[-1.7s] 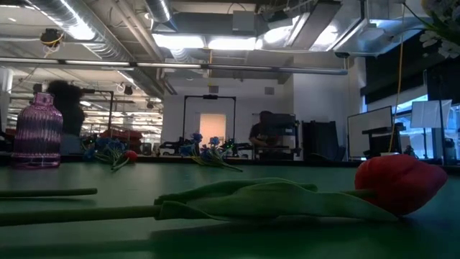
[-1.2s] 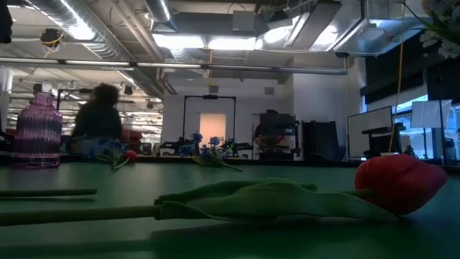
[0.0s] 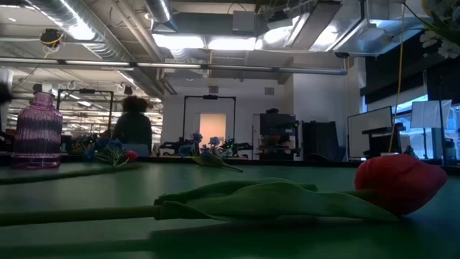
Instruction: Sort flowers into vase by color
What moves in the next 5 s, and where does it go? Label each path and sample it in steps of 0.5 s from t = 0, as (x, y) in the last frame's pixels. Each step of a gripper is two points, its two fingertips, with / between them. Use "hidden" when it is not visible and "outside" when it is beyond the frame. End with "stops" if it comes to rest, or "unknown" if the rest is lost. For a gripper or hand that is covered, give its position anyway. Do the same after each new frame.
yellow tulip: (61, 175) (139, 86) (206, 14) (223, 9) hidden hidden hidden hidden hidden hidden hidden
robot's left gripper: outside (200, 27)/(200, 27) outside outside outside outside outside outside outside outside (223, 14)/(220, 9)

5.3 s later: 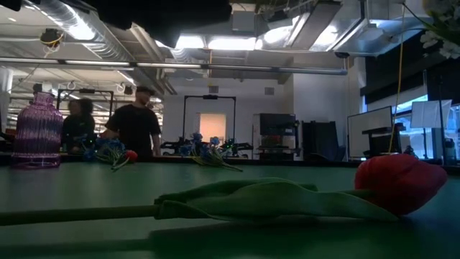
yellow tulip: hidden hidden hidden hidden hidden (420, 4) hidden (336, 10) (288, 79) (229, 165) (229, 165)
robot's left gripper: (228, 13)/(224, 7) (225, 17)/(221, 12) (224, 18)/(221, 13) (225, 19)/(221, 14) (224, 21)/(220, 17) (224, 21)/(220, 17) (224, 21)/(220, 16) (226, 9)/(222, 4) (224, 15)/(220, 9) (211, 9)/(205, 2) (219, 16)/(215, 10)
robot's right gripper: outside outside outside outside outside outside outside outside (301, 76)/(300, 78) outside outside

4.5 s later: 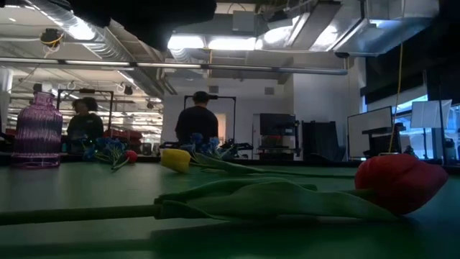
blue glass vase: hidden hidden hidden hidden hidden hidden hidden (390, 153) (287, 153) (263, 153) (259, 153)
bunch of white and yellow flowers: hidden hidden hidden hidden hidden hidden hidden hidden (424, 155) (414, 159) (402, 164)
robot's left gripper: (211, 9)/(205, 2) (219, 16)/(215, 10) (217, 14)/(213, 8) (217, 14)/(213, 8) (217, 15)/(212, 9) (217, 16)/(212, 10) (216, 19)/(211, 13) (214, 24)/(209, 19) (182, 95)/(177, 94) (202, 128)/(200, 129) (190, 167)/(189, 169)
robot's right gripper: outside outside outside outside outside outside outside (447, 150)/(444, 148) (332, 172)/(329, 169) (373, 153)/(357, 143) outside/(433, 166)

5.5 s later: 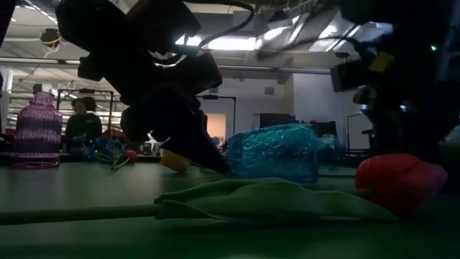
yellow tulip: (229, 165) (229, 165) (229, 165) (229, 165) (229, 165) (234, 165) (238, 165) stops
red tulip with long stem: (287, 197) (287, 197) (287, 197) (287, 197) (287, 197) (287, 197) (287, 197) (287, 197) (293, 198) (295, 202) (295, 206)
blue glass vase: (277, 153) (287, 153) (293, 154) (300, 154) (292, 143) (297, 133) (297, 122) (294, 131) (296, 129) (299, 127) (302, 126)
bunch of white and yellow flowers: (431, 153) (428, 137) (428, 154) (435, 157) (428, 140) (420, 100) (393, 63) (312, 40) (296, 27) (302, 25) (309, 25)
robot's left gripper: (227, 169)/(227, 170) (237, 160)/(237, 160) (236, 160)/(236, 161) (252, 179)/(252, 180) (258, 179)/(259, 180) (271, 173)/(273, 174) (277, 177)/(280, 177) (273, 177)/(276, 176) (266, 171)/(269, 171) (258, 159)/(260, 159) (239, 146)/(241, 147)
robot's right gripper: (397, 168)/(382, 160) (363, 132)/(362, 132) (407, 139)/(384, 132) (396, 174)/(382, 163) (374, 146)/(371, 144) (363, 106)/(361, 105) (338, 85)/(336, 84) (299, 66)/(297, 65) (294, 38)/(291, 34) (310, 43)/(296, 24) (310, 41)/(290, 4)

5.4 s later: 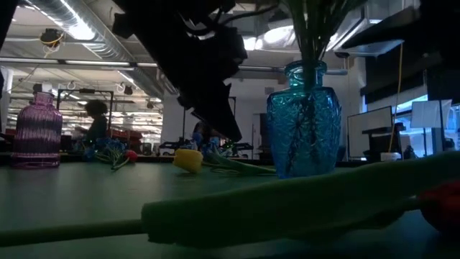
yellow tulip: (239, 165) (238, 166) (238, 166) (237, 166) (205, 109) (182, 52) (191, 5) (189, 7) (178, 19) (222, 24) (266, 29)
robot's left gripper: (237, 138)/(238, 138) (229, 134)/(230, 135) (212, 163)/(213, 165) (219, 170)/(219, 172) (212, 161)/(212, 162) (175, 50)/(175, 51) outside outside outside outside outside
robot's right gripper: (342, 39)/(318, 1) (390, 22)/outside (451, 74)/(417, 46) (435, 72)/(417, 59) (434, 77)/(417, 62) (436, 76)/(420, 61) (431, 72)/(420, 57) (395, 77)/(396, 63) (387, 86)/(393, 77) (380, 83)/(390, 78) (374, 79)/(385, 75)

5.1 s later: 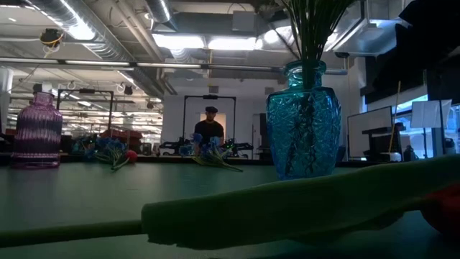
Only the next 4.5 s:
yellow tulip: (275, 30) (276, 30) (295, 21) (296, 22) (299, 23) (241, 17) (241, 23) (241, 24) (241, 24) (242, 21)
blue glass vase: (304, 125) (305, 125) (335, 121) (343, 119) stops
bunch of white and yellow flowers: (315, 25) (316, 25) (330, 22) stops
robot's left gripper: outside outside outside outside outside outside outside (180, 41)/(182, 39) (188, 29)/(190, 25) (200, 18)/(200, 13)
robot's right gripper: (374, 79)/(385, 74) (373, 79)/(384, 74) (372, 78)/(383, 75) (372, 79)/(383, 75) (372, 79)/(383, 75) (374, 80)/(384, 77) (380, 85)/(390, 82) stops

